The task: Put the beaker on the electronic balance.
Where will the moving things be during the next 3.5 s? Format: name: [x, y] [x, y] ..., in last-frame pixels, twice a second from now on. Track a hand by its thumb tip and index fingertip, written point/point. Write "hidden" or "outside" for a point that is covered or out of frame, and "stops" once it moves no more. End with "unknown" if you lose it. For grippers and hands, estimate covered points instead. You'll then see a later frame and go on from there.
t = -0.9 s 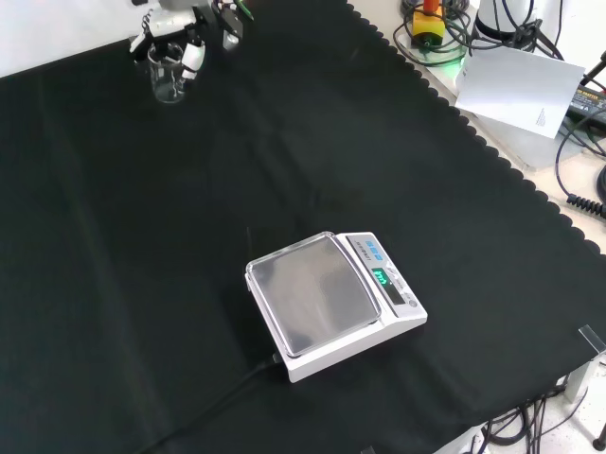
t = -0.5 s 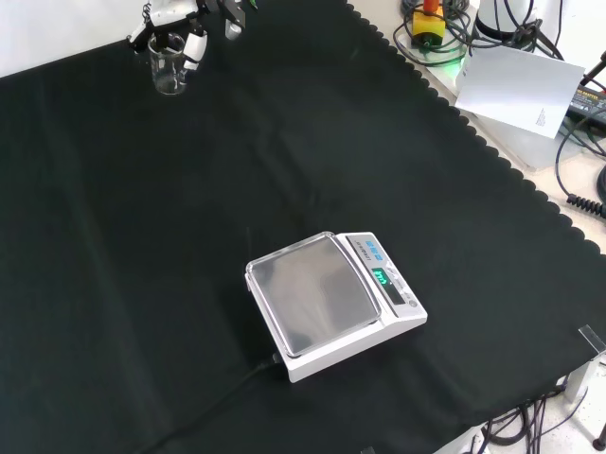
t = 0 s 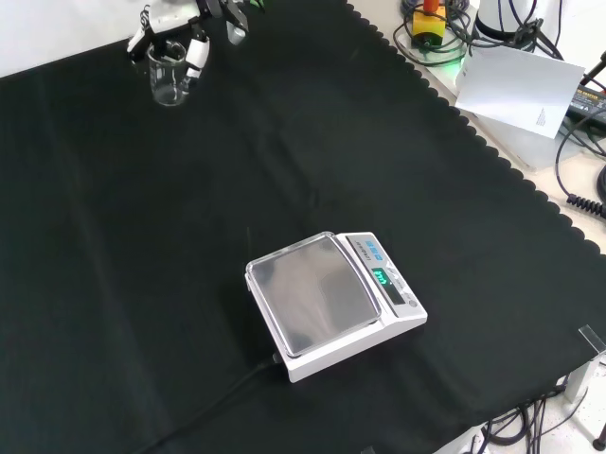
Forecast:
clear glass beaker: [169, 74] [191, 122] [250, 175] [297, 217] [318, 243] [332, 259] stops
white robot hand: [188, 86]/[142, 68] [216, 133]/[161, 119] [280, 179]/[222, 179] [330, 219]/[271, 228] [347, 241]/[293, 256] [359, 255]/[309, 274] [360, 254]/[309, 279] [363, 252]/[296, 287]

